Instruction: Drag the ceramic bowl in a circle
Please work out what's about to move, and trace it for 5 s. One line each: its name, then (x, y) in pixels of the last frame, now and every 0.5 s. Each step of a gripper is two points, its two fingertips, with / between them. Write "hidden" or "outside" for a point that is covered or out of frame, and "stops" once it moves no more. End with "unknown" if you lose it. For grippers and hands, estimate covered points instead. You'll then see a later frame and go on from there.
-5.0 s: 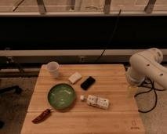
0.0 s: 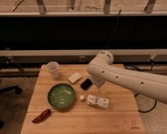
robot's right gripper: (102, 93)/(89, 79) (98, 93)/(84, 80) (94, 93)/(79, 82) (90, 93)/(75, 83) (88, 93)/(71, 85) (86, 94)/(69, 87) (85, 95)/(69, 89) (85, 95)/(68, 89) (85, 95)/(68, 89) stops

